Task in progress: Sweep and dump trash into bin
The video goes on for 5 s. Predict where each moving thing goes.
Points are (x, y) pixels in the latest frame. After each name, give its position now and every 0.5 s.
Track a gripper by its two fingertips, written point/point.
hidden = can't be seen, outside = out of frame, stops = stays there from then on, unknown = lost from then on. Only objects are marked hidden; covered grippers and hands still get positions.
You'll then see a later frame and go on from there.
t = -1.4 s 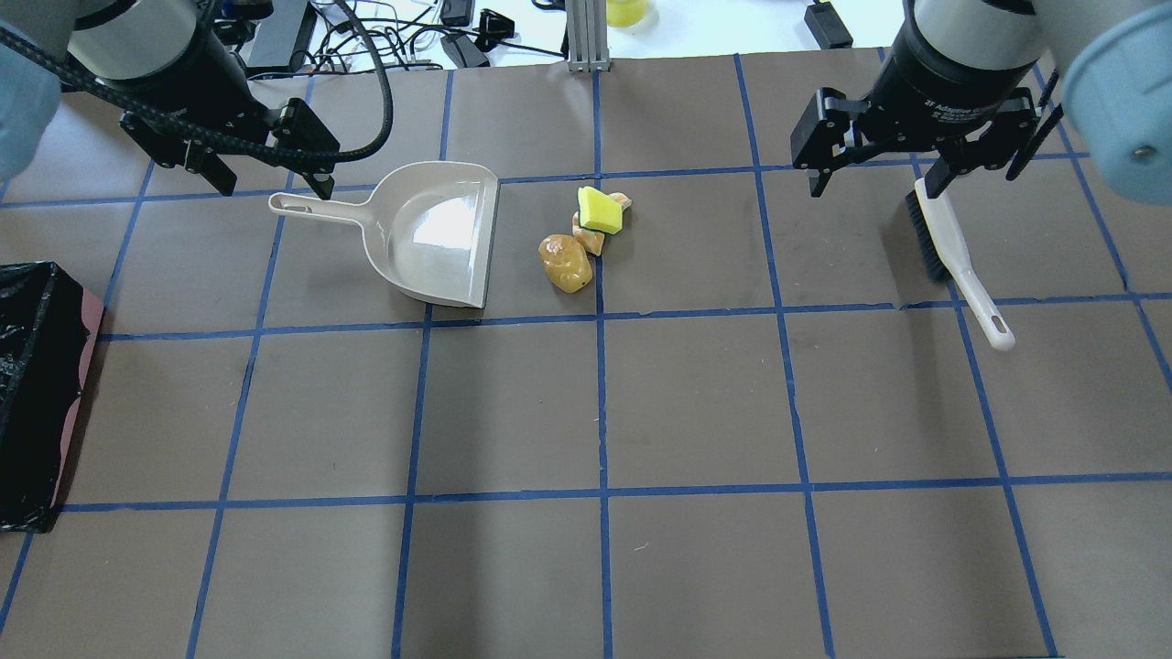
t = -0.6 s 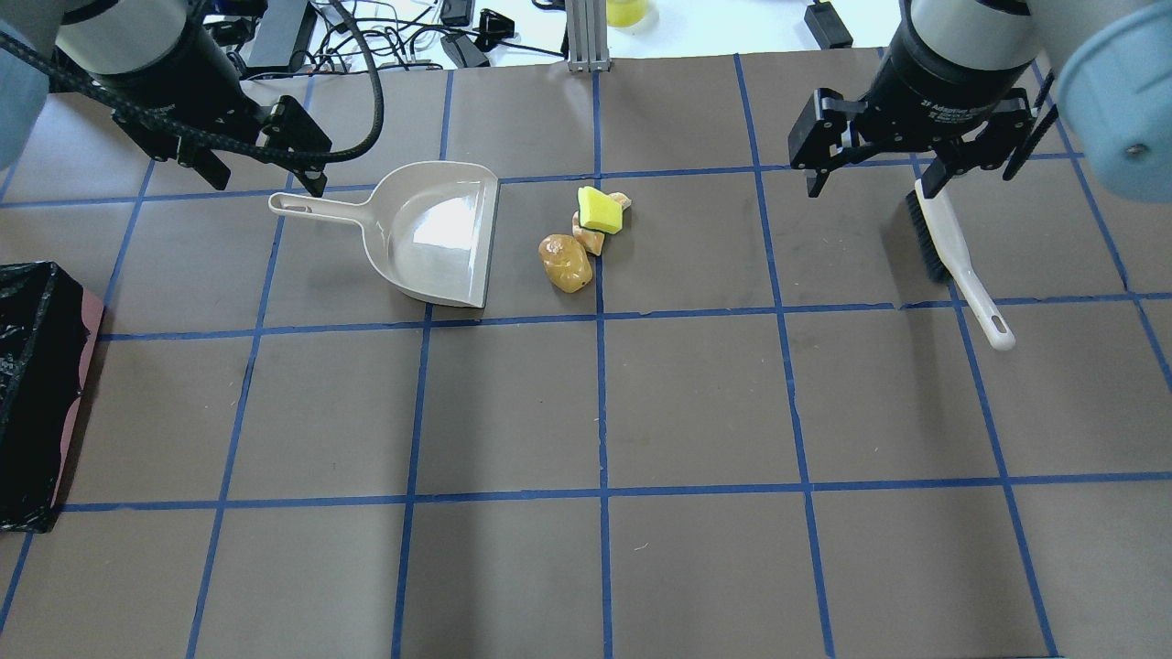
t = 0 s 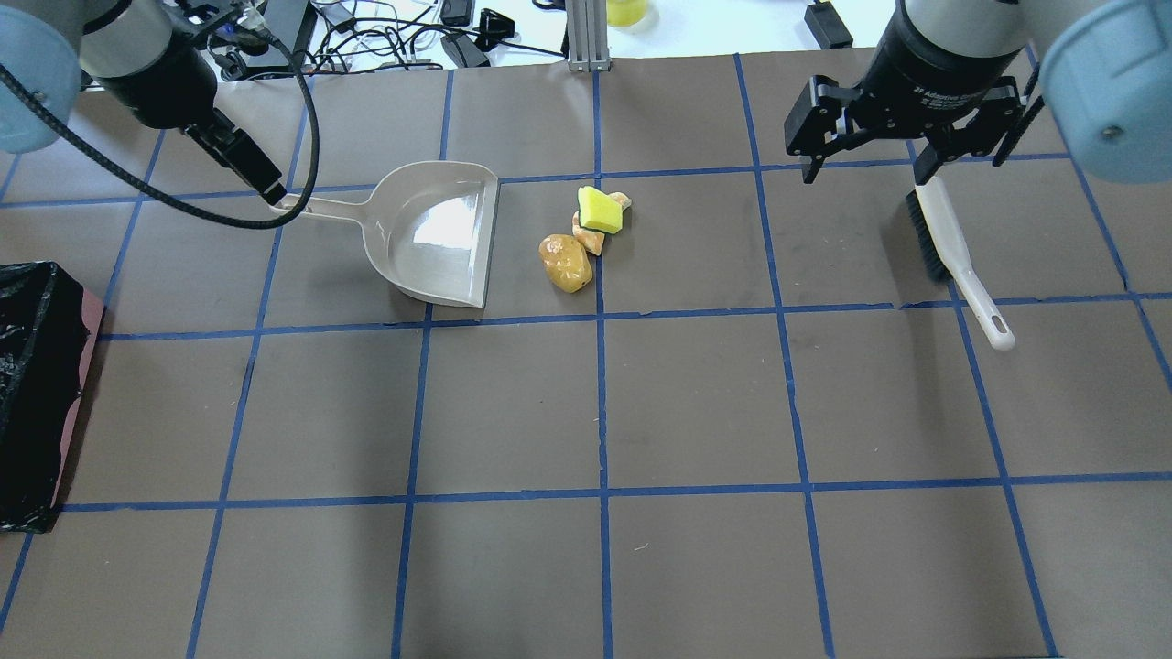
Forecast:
white hand brush with black bristles: (954, 256) (954, 256) (954, 256) (954, 256) (954, 256) (954, 256) (954, 256) (954, 255) (952, 244) (951, 234) (856, 246)
robot's left gripper: (227, 160)/(278, 200) (239, 176)/(252, 230) (254, 166)/(248, 220) (270, 150)/(258, 200) (294, 174)/(285, 221) (308, 195)/(298, 240) (317, 201)/(309, 239) (319, 213)/(314, 236) (317, 215)/(313, 231) stops
robot's right gripper: (811, 175)/(913, 177) (854, 193)/(947, 189) (942, 215)/(1028, 207) (963, 251)/(1036, 240) (950, 299)/(1018, 284) (962, 323)/(1030, 312) (962, 330)/(1024, 322) (973, 331)/(1004, 327) (978, 329)/(998, 326) (976, 310)/(997, 309) (897, 306)/(919, 305)

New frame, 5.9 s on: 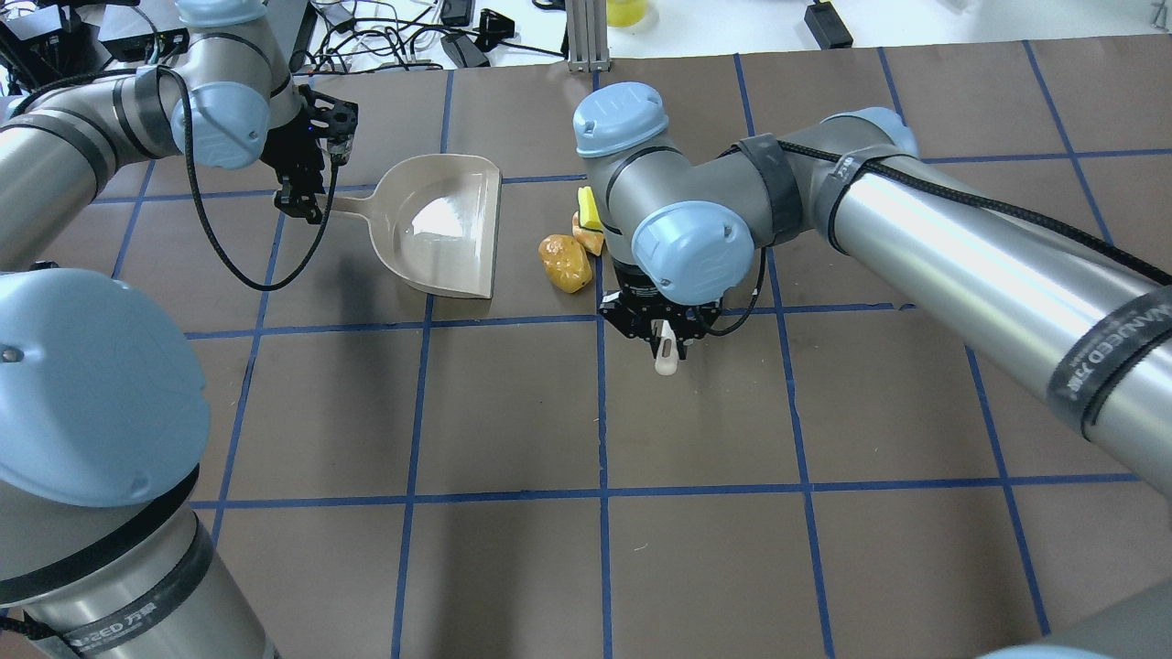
beige dustpan: (421, 221) (422, 223) (424, 224) (425, 225) (425, 225) (425, 225) (425, 225) (426, 224) (433, 220) (432, 209) (374, 204)
white hand brush with black bristles: (659, 275) (629, 269) (599, 264) (569, 258) (524, 264) (478, 270) (437, 271) (417, 262) (448, 231) (538, 195) (689, 174)
yellow sponge piece: (599, 209) hidden hidden hidden hidden (478, 192) (451, 194) hidden hidden (417, 191) (361, 185)
orange-brown potato-like lump: (566, 264) hidden hidden hidden hidden hidden hidden hidden hidden (427, 244) (365, 240)
curved pale bread piece: (597, 223) hidden hidden hidden hidden hidden hidden hidden hidden hidden (393, 184)
robot's left gripper: (323, 208)/(319, 225) (320, 208)/(316, 225) (322, 208)/(318, 225) (325, 209)/(321, 226) (326, 210)/(322, 227) (328, 211)/(324, 228) (328, 211)/(324, 228) (330, 210)/(326, 227) (336, 206)/(333, 224) (337, 204)/(335, 221) (295, 192)/(293, 210)
robot's right gripper: (666, 352)/(687, 352) (614, 353)/(634, 356) (594, 343)/(613, 346) (571, 337)/(590, 340) (535, 340)/(554, 342) (482, 347)/(501, 349) (431, 347)/(450, 350) (410, 338)/(430, 341) (441, 318)/(461, 320) (525, 263)/(546, 265) (697, 252)/(720, 253)

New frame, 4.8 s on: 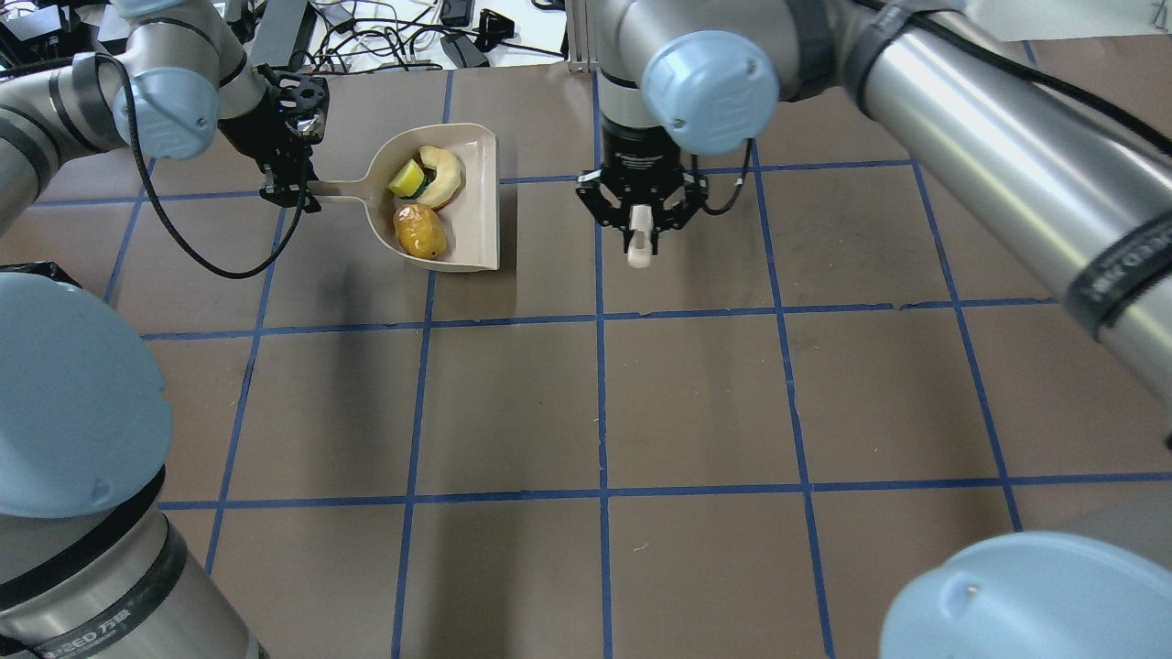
beige dustpan: (423, 196) (280, 219) (146, 240) hidden hidden hidden hidden hidden hidden hidden hidden
white hand brush with black bristles: (637, 170) (787, 182) (927, 193) (936, 209) (945, 224) (949, 231) stops
yellow sponge piece: (408, 179) (270, 195) (141, 210) hidden hidden hidden hidden hidden hidden hidden hidden
orange-brown potato-like lump: (419, 231) (263, 258) (117, 284) hidden hidden hidden hidden hidden hidden hidden hidden
curved pale bread piece: (439, 178) (305, 197) (179, 214) hidden hidden hidden hidden hidden hidden hidden hidden
robot's left gripper: (318, 195)/(316, 213) (230, 191)/(225, 210) (27, 210)/(11, 232) outside outside outside outside outside outside outside outside
robot's right gripper: (631, 248)/(654, 249) (821, 261)/(844, 261) (955, 266)/(977, 264) (981, 289)/(1001, 287) (974, 299)/(995, 297) (973, 302)/(994, 299) (974, 303)/(994, 301) (972, 305)/(992, 303) (965, 305)/(997, 302) (972, 275)/(1025, 269) (1029, 191)/(1118, 181)

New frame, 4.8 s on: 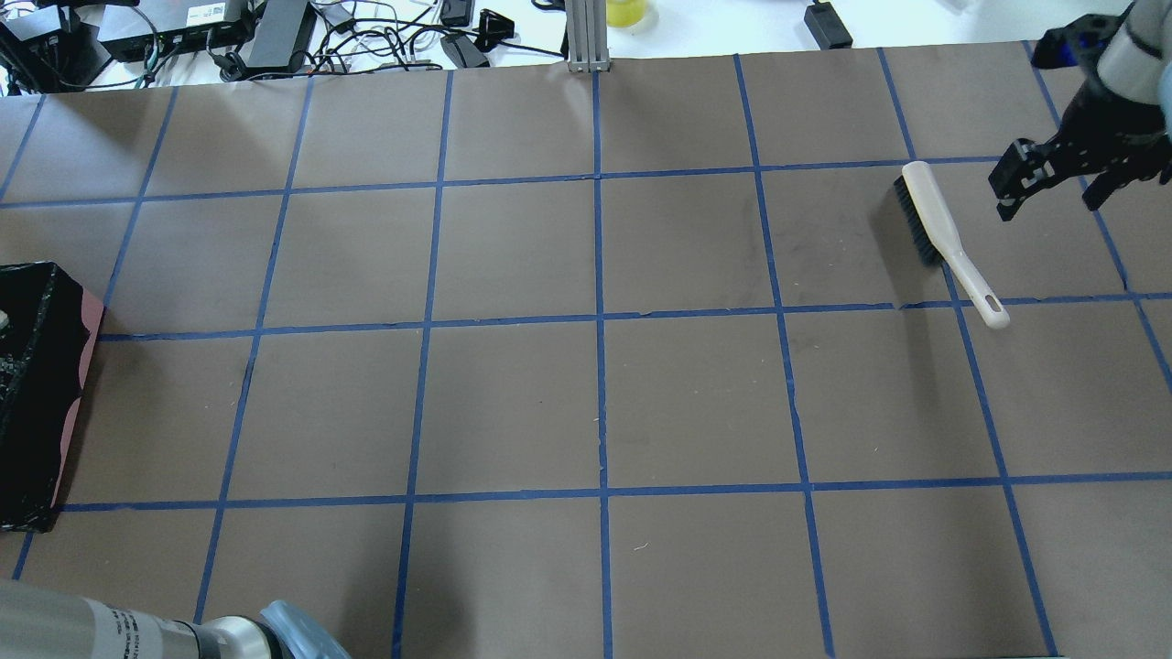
beige dustpan: hidden (40, 245) (180, 199) (277, 198) (359, 210) (417, 217) (421, 213) (421, 221) (418, 229) stops
robot's left gripper: outside outside (69, 159)/(56, 182) (219, 186)/(212, 205) (298, 194)/(292, 211) (326, 200)/(319, 217) (327, 203)/(323, 220) (326, 214)/(321, 230) (322, 217)/(316, 237) (309, 184)/(296, 231) (304, 158)/(303, 213)
robot's right gripper: (1006, 215)/(1082, 206) (1028, 163)/(1134, 155) (874, 162)/(986, 159) (803, 172)/(908, 167) (791, 175)/(890, 165) (798, 192)/(898, 181) (798, 200)/(899, 188) (795, 202)/(896, 190) (795, 202)/(896, 190) (792, 197)/(893, 187) (791, 188)/(894, 185)

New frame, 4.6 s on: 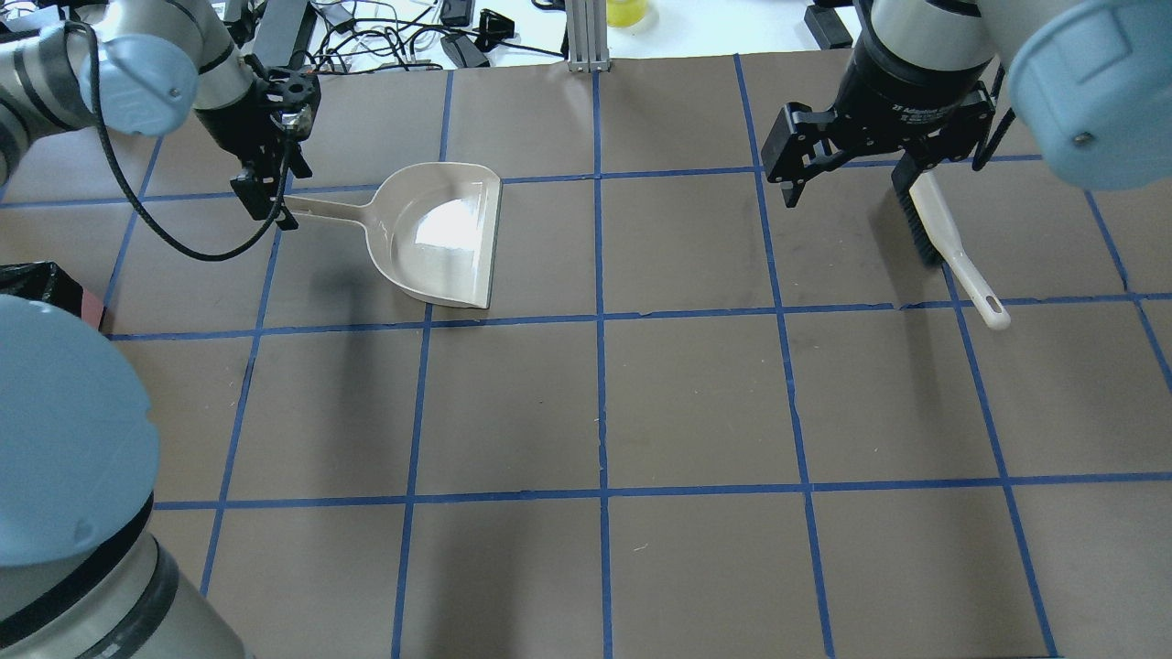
robot's left gripper: (306, 181)/(294, 229) (307, 157)/(309, 213) (291, 181)/(333, 232) (248, 204)/(332, 225) (220, 204)/(321, 193) (218, 202)/(319, 183) (223, 225)/(323, 207) (230, 235)/(328, 217) stops

